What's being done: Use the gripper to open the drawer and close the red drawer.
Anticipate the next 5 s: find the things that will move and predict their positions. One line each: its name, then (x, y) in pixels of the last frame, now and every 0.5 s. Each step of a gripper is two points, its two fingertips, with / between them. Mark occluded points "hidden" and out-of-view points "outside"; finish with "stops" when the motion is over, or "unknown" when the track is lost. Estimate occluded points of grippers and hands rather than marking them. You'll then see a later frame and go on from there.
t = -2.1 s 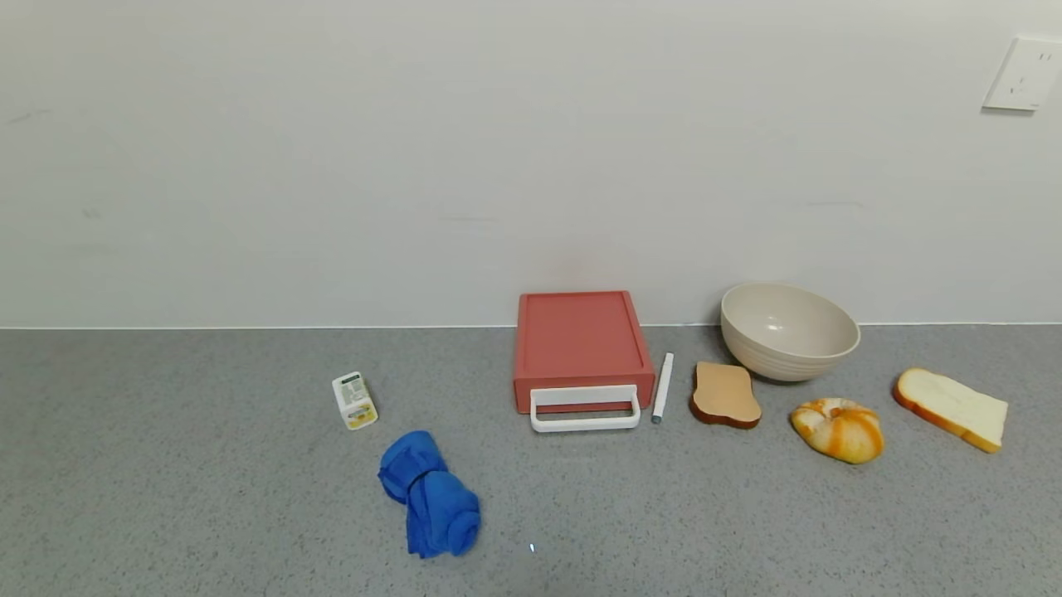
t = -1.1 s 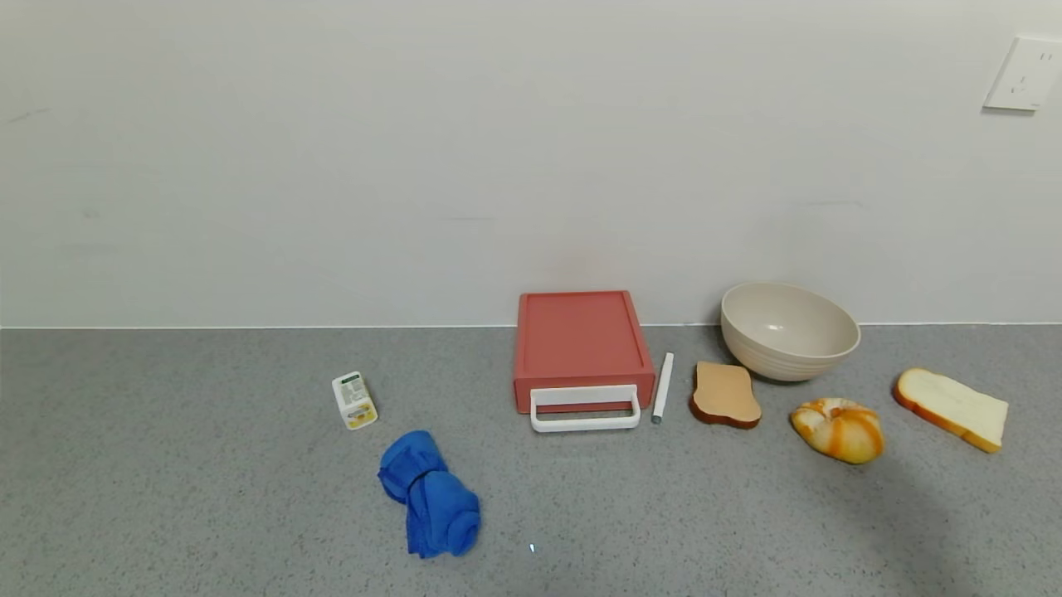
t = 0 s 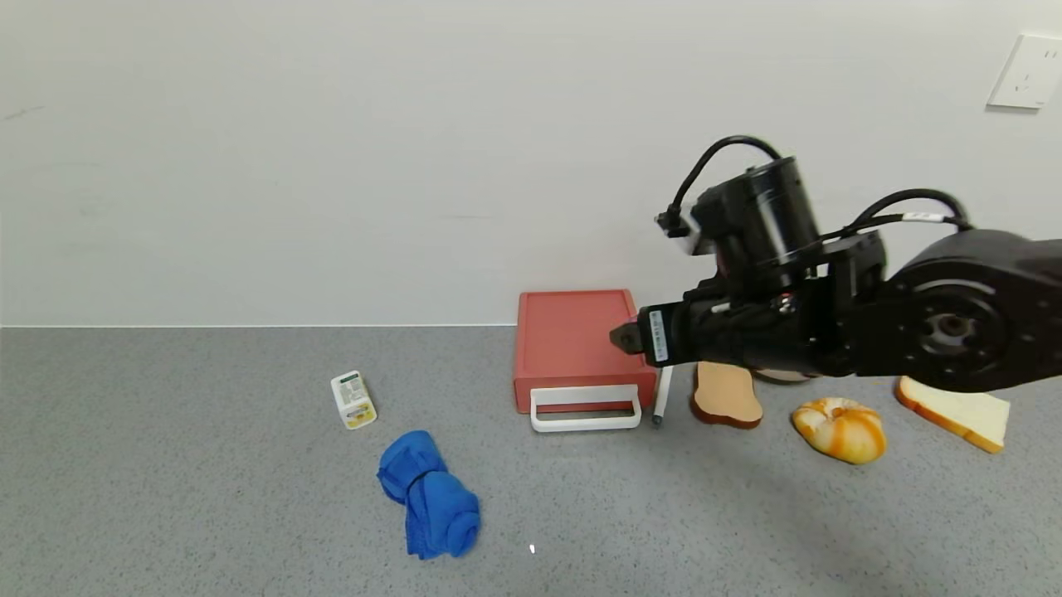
red drawer with white handle: (582, 362) (582, 362) (582, 362) (582, 362) (582, 362) (582, 362) (582, 365) (584, 376) (585, 393) (587, 412) (591, 433)
robot's right gripper: (614, 338)/(694, 325) (563, 377)/(640, 371) (556, 403)/(628, 399) (553, 409)/(623, 405) (553, 401)/(622, 399) (552, 402)/(619, 400) (553, 418)/(621, 413) (553, 441)/(622, 437) (555, 470)/(630, 466) (553, 494)/(632, 488) (553, 525)/(637, 519)

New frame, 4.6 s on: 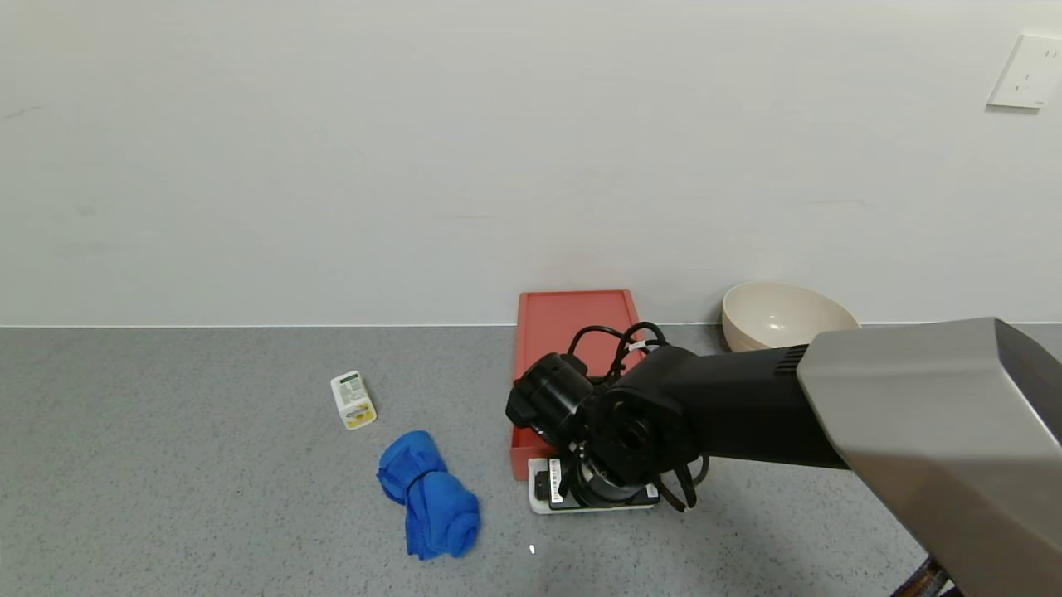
red drawer with white handle: (587, 416) (592, 437) (596, 455) (598, 462) stops
robot's right gripper: (554, 499)/(633, 493) (554, 529)/(638, 523) (555, 557)/(644, 548) (559, 549)/(652, 540) (564, 498)/(666, 488) (647, 402)/(727, 388) (733, 357)/(779, 344) (744, 365)/(784, 349) (743, 366)/(783, 351) (729, 397)/(790, 388) (671, 468)/(763, 462)

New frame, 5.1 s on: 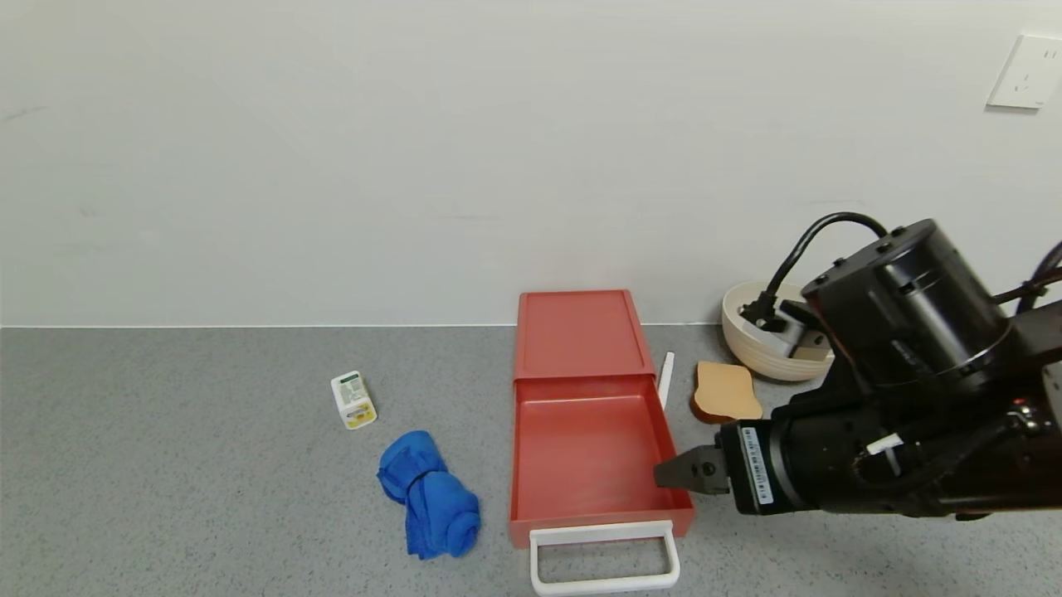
red drawer with white handle: (599, 468) (599, 468) (599, 468) (599, 468) (599, 468) (599, 468) (599, 467) (598, 467) (597, 464) (594, 451) (591, 437)
robot's right gripper: (662, 476)/(755, 470) (604, 541)/(703, 525) outside/(677, 579) outside/(669, 589) outside/(668, 591) outside/(664, 595) outside outside/(663, 595) outside/(656, 588) (555, 576)/(648, 560) (554, 551)/(643, 538)

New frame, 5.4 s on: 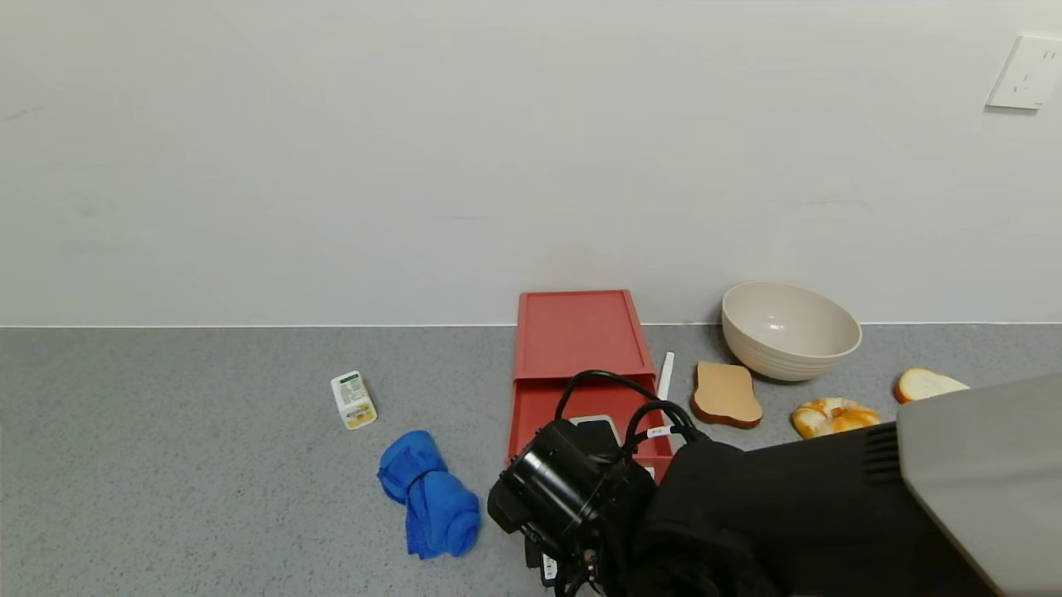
red drawer with white handle: (589, 426) (589, 412) (588, 394) (584, 374) (583, 363) stops
robot's right gripper: (545, 532)/(632, 520) (544, 514)/(627, 501) (547, 485)/(625, 473) (548, 455)/(622, 444) (548, 441)/(618, 431) (549, 442)/(621, 430) (577, 414)/(657, 392) (708, 356)/(789, 336) (902, 365)/(979, 347) outside outside

